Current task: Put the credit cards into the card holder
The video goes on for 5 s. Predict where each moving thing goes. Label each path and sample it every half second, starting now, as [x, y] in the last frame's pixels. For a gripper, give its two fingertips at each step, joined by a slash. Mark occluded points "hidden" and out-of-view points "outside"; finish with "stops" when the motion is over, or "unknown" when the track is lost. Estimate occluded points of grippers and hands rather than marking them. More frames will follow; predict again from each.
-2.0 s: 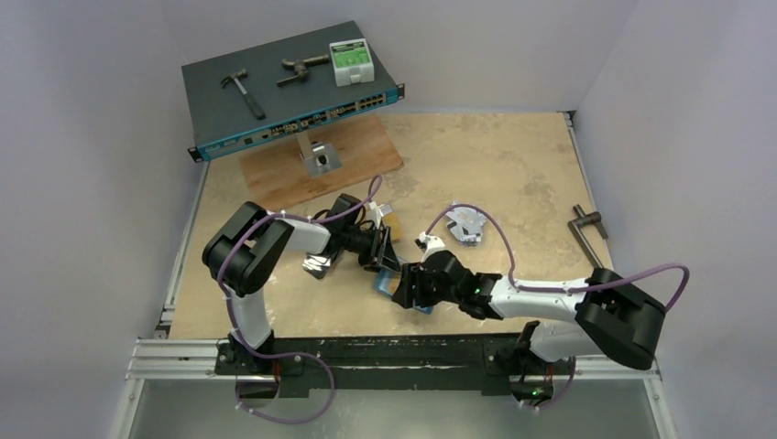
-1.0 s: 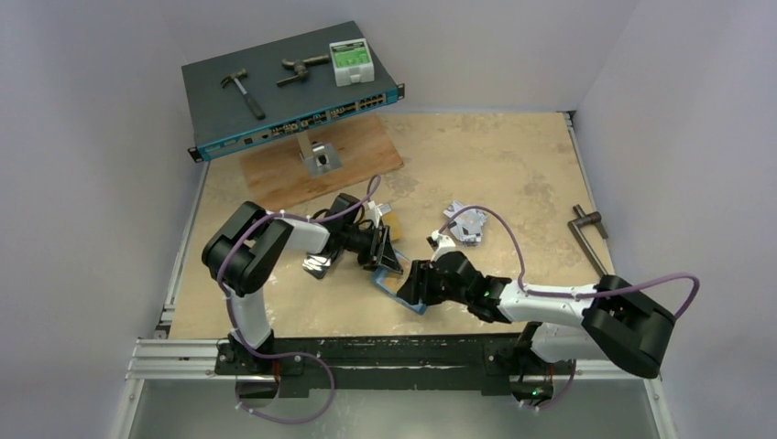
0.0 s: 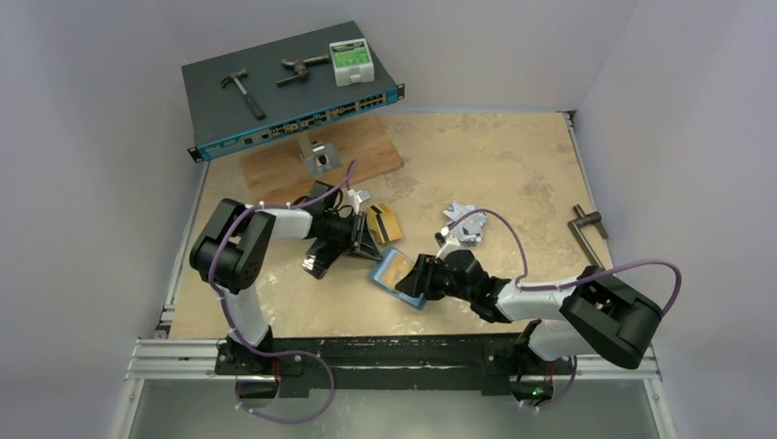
robot's left gripper: [381, 258]/[382, 258] [380, 263]/[381, 262] [380, 266]/[382, 265] [381, 267]/[382, 266] [366, 248]/[367, 249] [359, 262]/[360, 265] [359, 264]/[359, 267] [363, 266]/[363, 270] [373, 268]/[372, 272] [377, 267]/[376, 270] [369, 268]/[368, 271]
robot's right gripper: [396, 285]/[409, 286] [392, 280]/[405, 281] [386, 277]/[400, 278] [389, 276]/[404, 276] [393, 273]/[407, 273] [388, 270]/[403, 270] [390, 269]/[405, 271] [402, 271]/[417, 274] [408, 267]/[423, 271] [401, 266]/[415, 269] [399, 265]/[412, 268]

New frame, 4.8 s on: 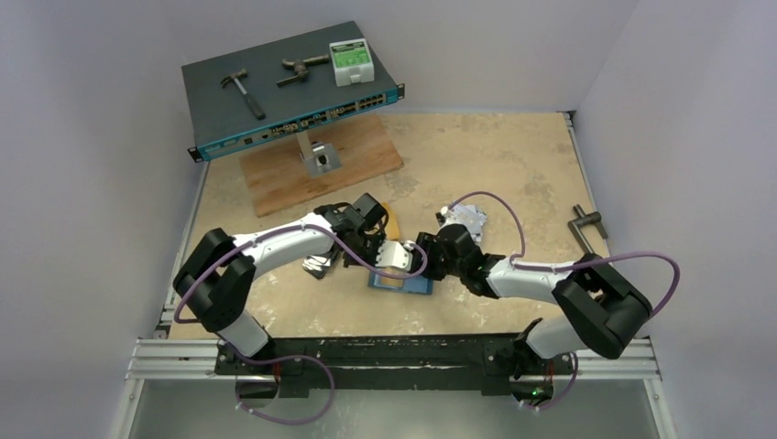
blue card holder: [401, 275] [413, 279] [424, 281] [428, 281] [432, 283] [438, 287] stops
gold credit card: [391, 274] [402, 277] [413, 279] [417, 280] [421, 282] [426, 285] stops
robot's left gripper: [366, 261]/[365, 264] [378, 271]/[377, 274] [398, 277]/[397, 280] [398, 277]/[398, 280] [399, 277]/[399, 280] [406, 281]/[406, 284] [396, 272]/[396, 274] [403, 279]/[402, 282] [405, 282]/[405, 284] stops
robot's right gripper: [399, 265]/[412, 268] [407, 269]/[419, 272] [422, 275]/[436, 278] [420, 274]/[434, 278] [417, 274]/[431, 277] [425, 281]/[439, 283] [434, 285]/[444, 287] [442, 284]/[445, 285] stops

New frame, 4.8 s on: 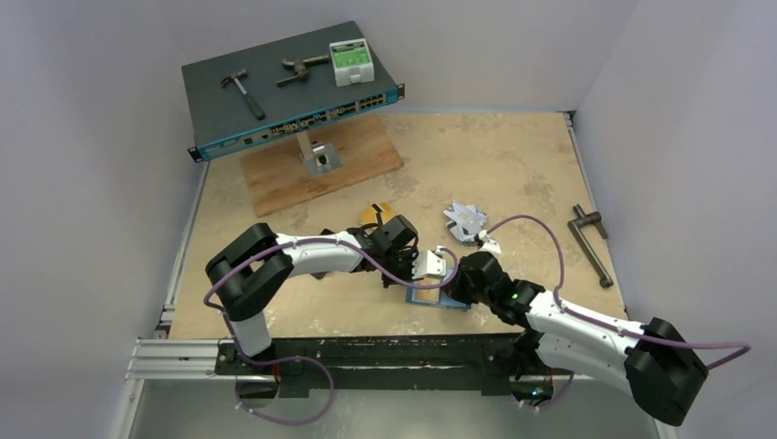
robot's left gripper: [408, 282]/[408, 284] [409, 282]/[409, 284] [409, 282]/[409, 284] [397, 272]/[397, 275] [399, 252]/[399, 257] [384, 237]/[393, 262] [379, 234]/[389, 261] [375, 235]/[386, 262] [376, 235]/[387, 262] [389, 219]/[401, 246] [423, 211]/[439, 228]
robot's right gripper: [441, 286]/[443, 287] [439, 286]/[441, 287] [436, 285]/[438, 285] [442, 252]/[456, 257] [471, 193]/[499, 206] [458, 198]/[489, 209] [459, 212]/[488, 222] [464, 222]/[488, 233] [471, 227]/[491, 238] [471, 231]/[490, 241] [470, 214]/[493, 226]

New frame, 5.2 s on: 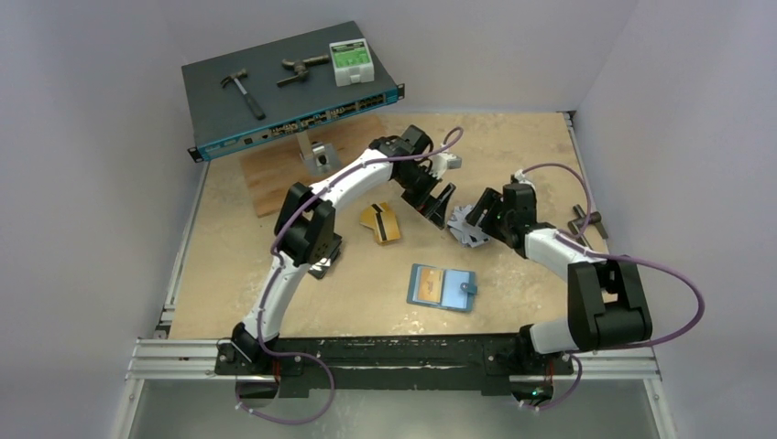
silver credit card: [464, 224] [464, 224] [464, 224] [464, 224] [464, 224] [464, 224] [463, 225] [459, 228] [455, 231] [450, 243] [444, 261]
robot's left gripper: [426, 213]/[444, 227] [436, 224]/[455, 229] [441, 216]/[454, 217] [448, 214]/[456, 213] [446, 218]/[454, 218] [449, 218]/[452, 218] [451, 220]/[452, 220] [442, 224]/[442, 224] [441, 221]/[441, 221] [429, 217]/[429, 217] [419, 222]/[425, 223]
robot's right gripper: [467, 216]/[487, 227] [465, 223]/[484, 233] [473, 212]/[481, 216] [474, 220]/[476, 221] [471, 217]/[473, 218] [468, 216]/[470, 217] [464, 215]/[472, 220] [458, 195]/[472, 198] [447, 208]/[459, 208] [448, 221]/[451, 221] [435, 241]/[436, 241]

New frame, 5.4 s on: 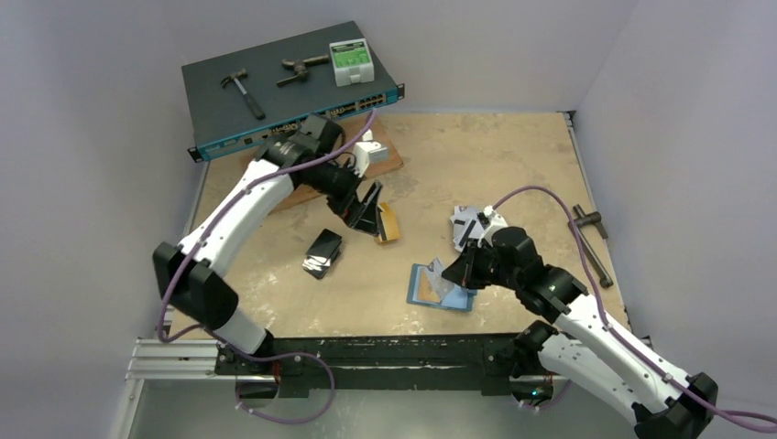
blue card holder: [441, 287] [441, 287] [441, 287] [441, 287] [443, 288] [447, 288] [450, 288] [457, 286] [461, 287] [453, 285] [422, 274]
gold credit card: [429, 285] [429, 285] [429, 285] [429, 285] [432, 285] [436, 286] [440, 286] [445, 282] [449, 281] [443, 279] [412, 270]
silver credit card: [438, 278] [458, 290] [474, 299] [474, 304] [474, 305] [474, 306] [475, 307] [475, 307] [474, 307] [469, 305] [453, 297]
robot's left gripper: [364, 214]/[381, 233] [355, 235]/[372, 264] [376, 237]/[388, 269] [389, 251]/[406, 277] [394, 279]/[418, 290] [415, 284]/[433, 287] [420, 285]/[430, 286] [429, 279]/[437, 280] [438, 279]/[445, 280] [437, 280]/[437, 280] [401, 271]/[402, 271]
robot's right gripper: [443, 273]/[445, 273] [465, 284]/[467, 285] [474, 291]/[476, 292] [474, 295]/[476, 296] [473, 299]/[476, 299] [473, 301]/[476, 301] [473, 302]/[475, 302] [472, 302]/[474, 302] [472, 302]/[474, 303] [469, 300]/[472, 301] [455, 296]/[457, 297]

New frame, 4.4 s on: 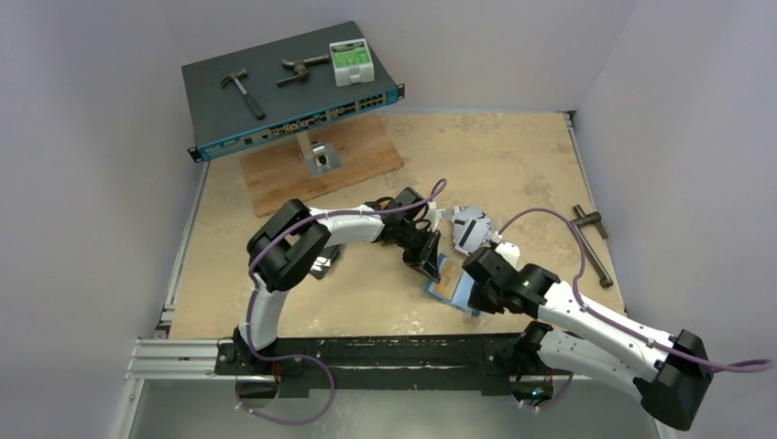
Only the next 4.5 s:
blue card holder: [458, 286] [423, 274] stops
gold credit card: [447, 280] [412, 271] stops
silver credit card: [471, 306] [453, 297] [454, 294] [451, 291] [446, 297] stops
robot's left gripper: [438, 280]/[439, 280] [402, 271]/[403, 271] stops
robot's right gripper: [471, 302]/[473, 302] [456, 296]/[458, 297] [456, 294]/[458, 295] [451, 293]/[453, 294] stops

